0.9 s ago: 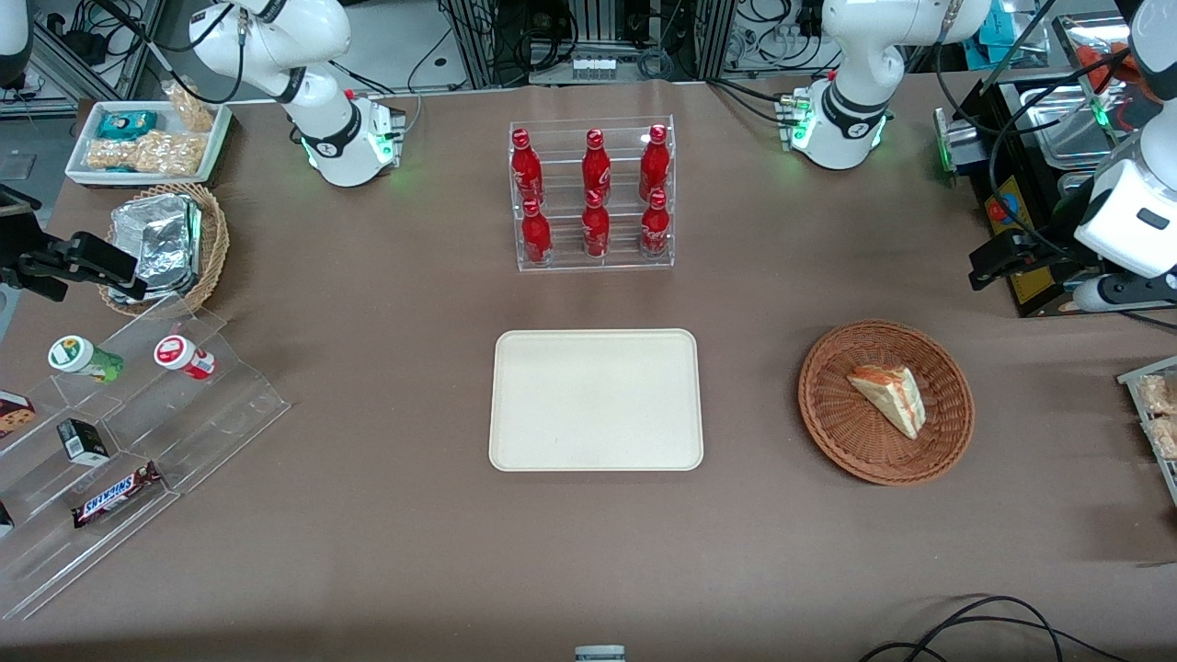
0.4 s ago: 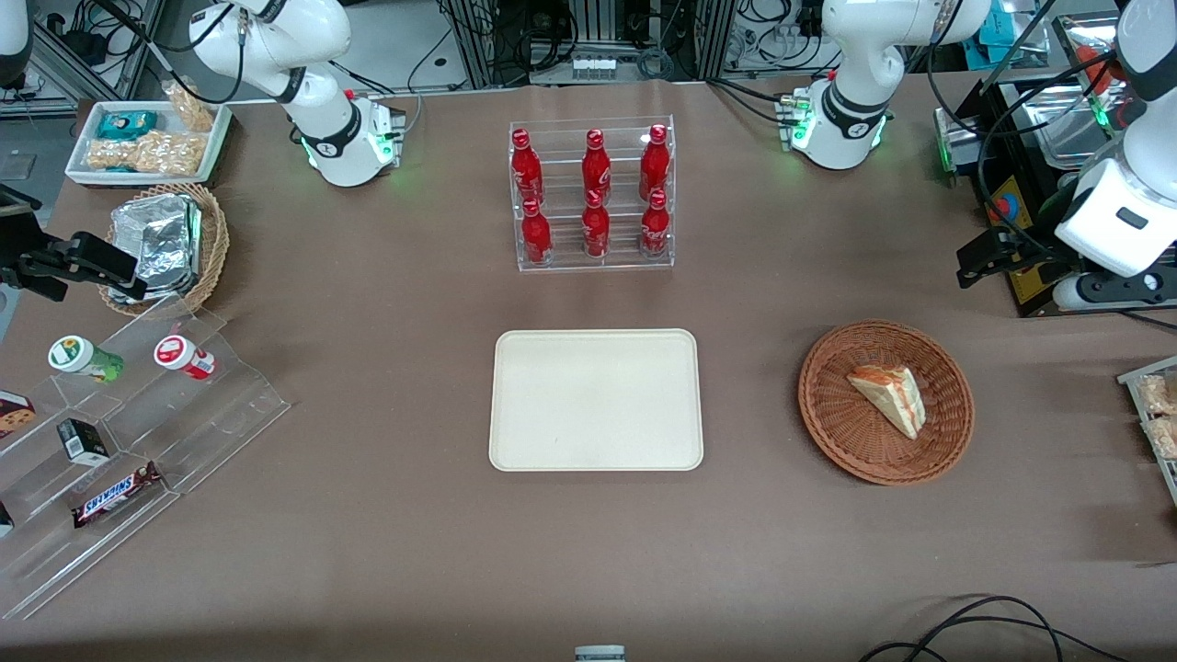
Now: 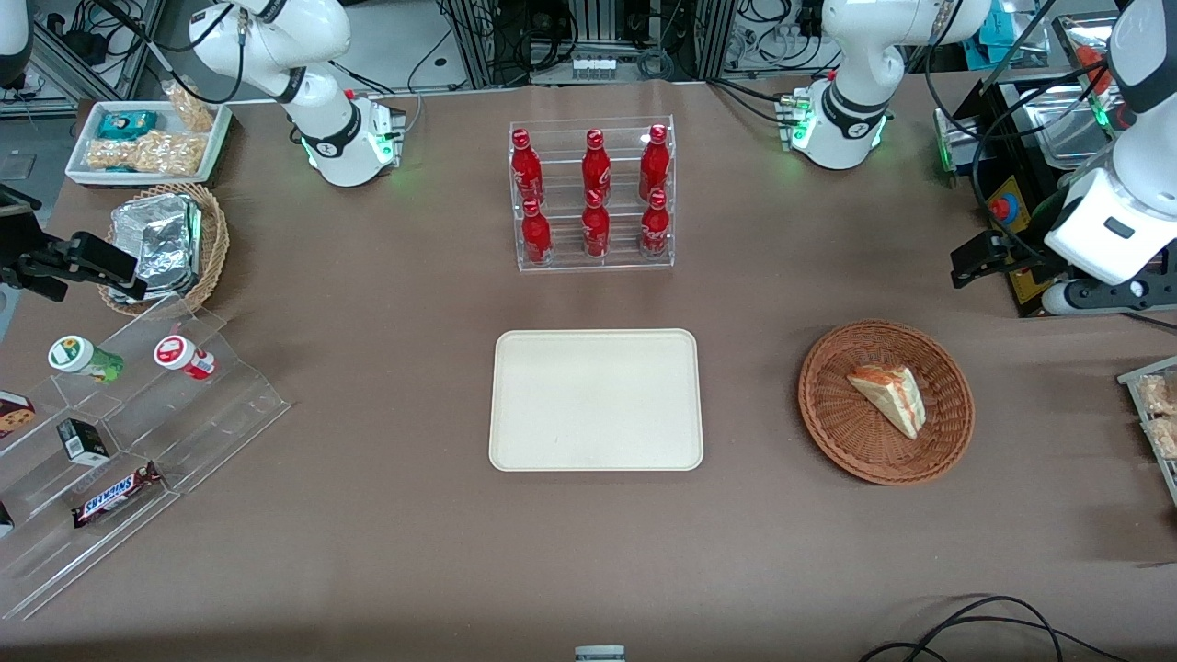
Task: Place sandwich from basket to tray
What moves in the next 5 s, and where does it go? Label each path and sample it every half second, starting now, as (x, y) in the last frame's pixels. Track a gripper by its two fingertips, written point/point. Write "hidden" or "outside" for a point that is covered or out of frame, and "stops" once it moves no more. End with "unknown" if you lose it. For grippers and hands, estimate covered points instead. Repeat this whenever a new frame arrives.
triangular sandwich: (890, 397) (890, 397) (890, 397) (890, 397) (890, 397) (884, 390) (840, 380) (718, 406) (626, 412) (593, 405) (588, 410)
gripper: (957, 281)/(1030, 277) (925, 314)/(991, 309) (891, 370)/(948, 362) (881, 388)/(925, 361) (874, 402)/(902, 371) (893, 379)/(903, 368) (845, 363)/(852, 358) (707, 389)/(715, 386) (607, 382)/(614, 381) (587, 382)/(595, 381) (574, 388)/(604, 388)

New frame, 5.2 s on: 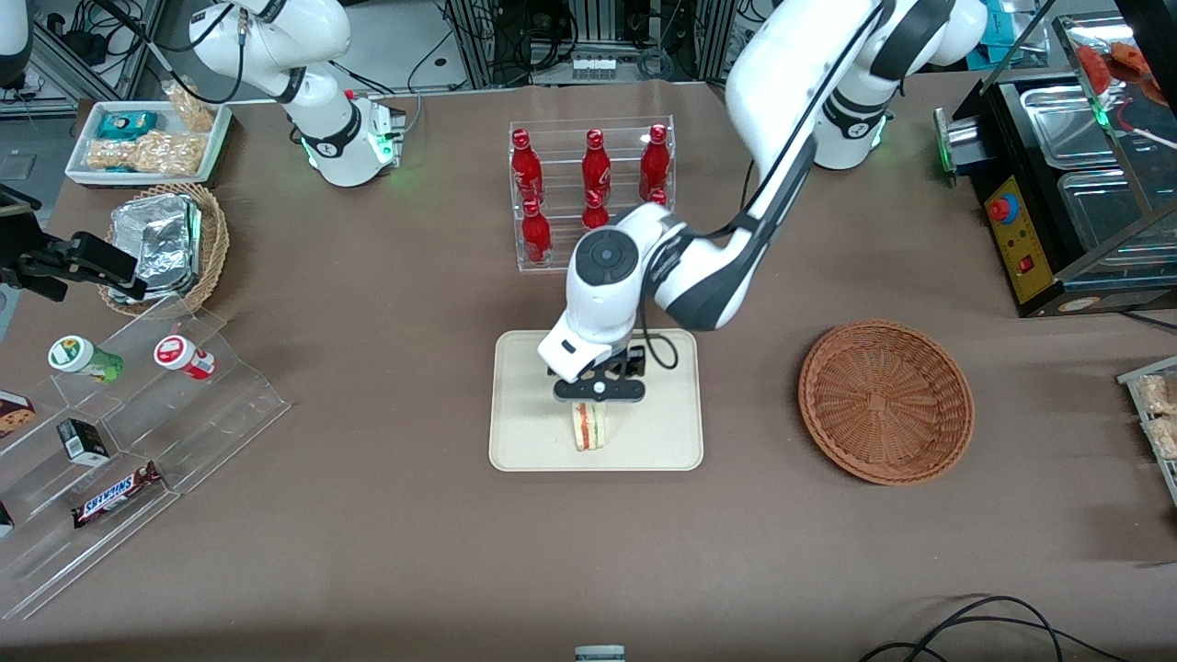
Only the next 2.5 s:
gripper: (570, 381)/(619, 381) (672, 364)/(732, 355) (790, 361)/(849, 348) (871, 310)/(935, 297) (953, 283)/(1025, 275) (972, 291)/(1046, 291)

